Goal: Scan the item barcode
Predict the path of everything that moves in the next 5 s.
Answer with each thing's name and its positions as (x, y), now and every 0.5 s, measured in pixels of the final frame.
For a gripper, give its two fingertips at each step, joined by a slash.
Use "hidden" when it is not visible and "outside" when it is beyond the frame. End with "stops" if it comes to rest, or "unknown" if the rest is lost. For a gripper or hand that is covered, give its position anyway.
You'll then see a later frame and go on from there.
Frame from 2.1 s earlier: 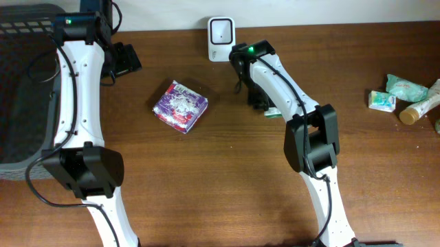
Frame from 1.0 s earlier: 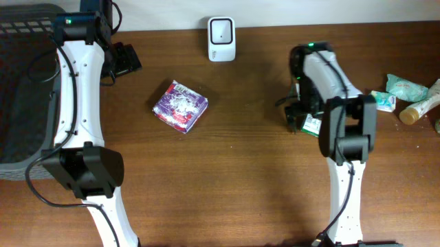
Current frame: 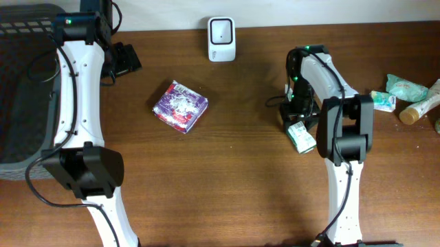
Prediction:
small green and white packet: (301, 137) (307, 148) (308, 150) (308, 150) (299, 145) (299, 145) (299, 145) (299, 145) (302, 145) stops
robot's left gripper: (97, 82)/(131, 69) (97, 82)/(131, 69) (97, 82)/(131, 69) (97, 82)/(131, 69) (97, 82)/(131, 69) (97, 82)/(131, 69) (171, 82)/(199, 74) (276, 135)/(293, 139) (294, 149)/(300, 148) (295, 146)/(313, 143) (295, 146)/(312, 143)
robot's right gripper: (287, 133)/(304, 132) (288, 120)/(299, 119) (311, 117)/(346, 126) (303, 148)/(315, 158) (307, 146)/(308, 146) (314, 143)/(323, 148) (321, 122)/(348, 136) (333, 127)/(358, 145) (331, 128)/(356, 146) (317, 151)/(323, 156) (309, 147)/(309, 147)

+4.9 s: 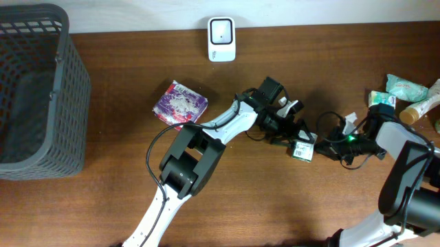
small green and white packet: (305, 146) (296, 143) (269, 114) (276, 111) (272, 115) (278, 137) (280, 142) (280, 142) (280, 141) (272, 102) (250, 12)
robot's left gripper: (295, 146)/(312, 143) (296, 145)/(299, 144) (272, 116)/(274, 113) (279, 112)/(280, 109) (277, 114)/(281, 103) (257, 96)/(265, 86) (197, 80)/(225, 72) (133, 88)/(167, 81) (130, 87)/(163, 80) stops
robot's right gripper: (314, 148)/(314, 148) (313, 139)/(313, 139) (298, 109)/(310, 123) (274, 89)/(282, 103) (277, 97)/(277, 97) (297, 90)/(297, 90) (281, 122)/(309, 121) (274, 148)/(296, 128) (272, 151)/(290, 135) (262, 100)/(272, 95) (237, 16)/(247, 16)

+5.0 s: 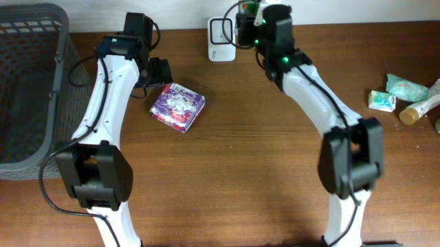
small green and white packet: (250, 12) (215, 32) (308, 69) (401, 106) stops
purple and red pack: (178, 108) (178, 108) (178, 108) (178, 108) (178, 108) (178, 108) (187, 110) (210, 115) (224, 117) stops
robot's left gripper: (130, 87)/(163, 80) (130, 87)/(163, 80) (130, 87)/(163, 80) (130, 87)/(163, 80) (129, 87)/(162, 80) (143, 84)/(174, 78) (154, 98)/(182, 97) (207, 115)/(232, 116) (145, 83)/(177, 81) (142, 93)/(173, 91) (142, 93)/(173, 91)
robot's right gripper: (237, 16)/(247, 16) (210, 41)/(219, 41) (328, 53)/(337, 55) (385, 91)/(415, 104) (265, 67)/(292, 72) (254, 72)/(283, 73) (254, 72)/(283, 73) (254, 72)/(283, 73) (254, 72)/(283, 73) (250, 108)/(275, 112) (236, 112)/(247, 118)

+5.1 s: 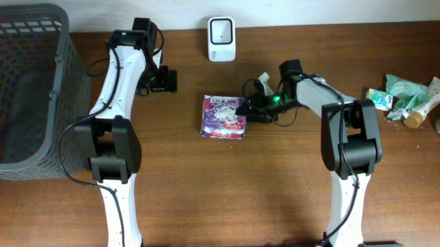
purple and red pack: (224, 117) (237, 115) (307, 111) (267, 119) (266, 117) (255, 85) (251, 33) (294, 37) (362, 74) stops
robot's right gripper: (237, 115)/(244, 119) (252, 105)/(252, 105) (304, 104)/(310, 103) (268, 83)/(302, 83) (279, 116)/(295, 117) (267, 75)/(267, 75) (232, 31)/(233, 31) (324, 43)/(324, 43) (376, 77)/(399, 96) (350, 137)/(384, 153) (339, 176)/(378, 187)

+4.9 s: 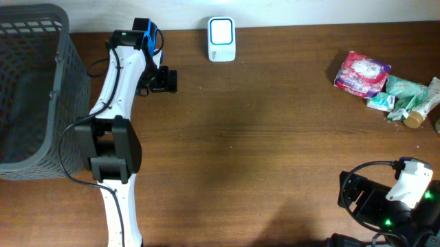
robot's left gripper: (142, 93)/(173, 91) (142, 93)/(173, 91) (142, 93)/(173, 91) (142, 93)/(173, 91) (142, 93)/(173, 91) (142, 93)/(173, 91) (140, 94)/(171, 92) (138, 127)/(170, 127) (132, 153)/(165, 155) (119, 153)/(155, 154) (112, 156)/(150, 156)
robot's right gripper: (342, 174)/(380, 187) (315, 162)/(350, 163) (307, 161)/(341, 155) (311, 148)/(346, 145) stops

